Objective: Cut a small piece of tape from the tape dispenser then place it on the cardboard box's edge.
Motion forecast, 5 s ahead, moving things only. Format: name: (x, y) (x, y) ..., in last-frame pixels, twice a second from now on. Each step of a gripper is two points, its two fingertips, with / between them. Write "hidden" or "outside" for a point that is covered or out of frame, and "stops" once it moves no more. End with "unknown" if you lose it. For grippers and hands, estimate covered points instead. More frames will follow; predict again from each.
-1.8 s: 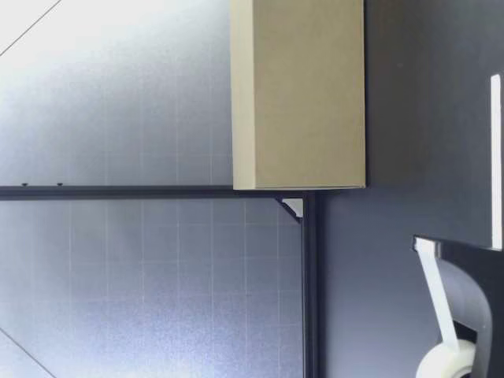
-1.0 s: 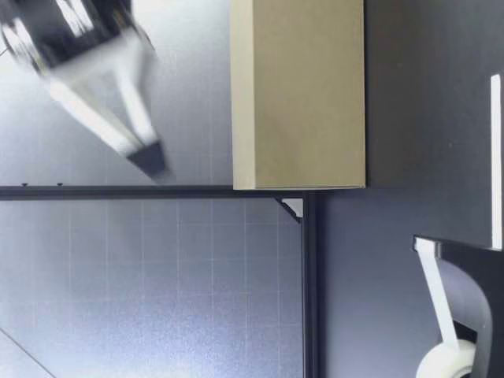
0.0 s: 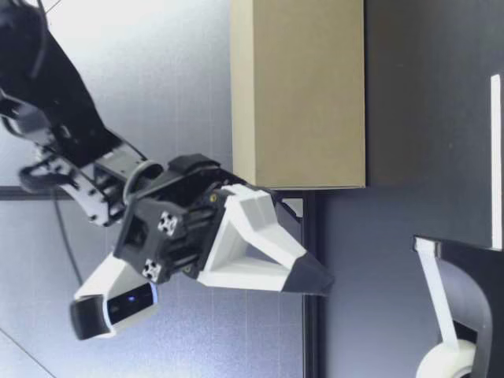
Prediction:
small piece of translucent white tape: (434, 279) (434, 279) (434, 279) (434, 279) (423, 282) (405, 287) (398, 243) (409, 204) (437, 211) (336, 213) (232, 230)
robot's right gripper: (295, 282)/(296, 281) (324, 289)/(348, 273) (359, 290)/(383, 272) (382, 293)/(405, 274) (393, 286)/(397, 283) (366, 300)/(367, 300) (354, 253)/(355, 252) (369, 219)/(370, 218) (405, 222)/(406, 222) (382, 204)/(382, 203) (206, 234)/(207, 234)

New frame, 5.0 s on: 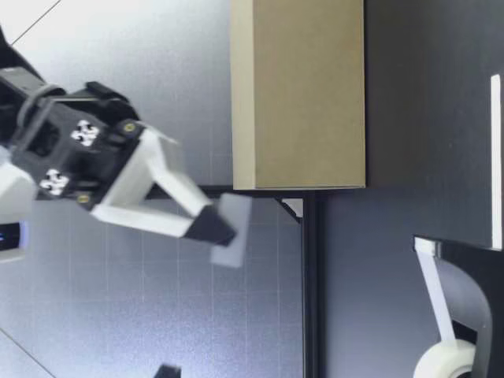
small piece of translucent white tape: (232, 230) (198, 254) (185, 264) (184, 264) (186, 262) (193, 250) (222, 207) (241, 182) (246, 179) (250, 180) (254, 181)
robot's left gripper: outside (168, 322)/(157, 334) (176, 301)/(166, 310) (171, 304)/(170, 305) (171, 305)/(170, 305) (190, 283)/(189, 283) (222, 230)/(220, 229) (233, 200)/(231, 199) (241, 207)/(240, 206) (243, 207)/(242, 206) (250, 208)/(249, 207)
robot's right gripper: (206, 234)/(207, 234) (169, 255)/(170, 254) (153, 267)/(154, 267) (152, 268)/(153, 268) (150, 268)/(159, 264) (121, 234)/(137, 227) (150, 164)/(152, 153) (186, 168)/(185, 167) (214, 173)/(214, 173) (233, 172)/(233, 171) (237, 182)/(236, 181)

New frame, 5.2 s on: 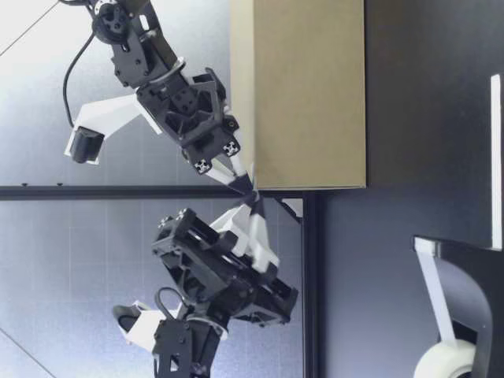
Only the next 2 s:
robot's left gripper: (254, 211)/(247, 205) (264, 233)/(240, 210) (184, 243)/(174, 235) (111, 243)/(103, 242) (81, 256)/(72, 258)
robot's right gripper: (237, 182)/(236, 182) (205, 181)/(205, 181) (118, 170)/(118, 170) (61, 131)/(62, 131) (76, 114)/(76, 114)

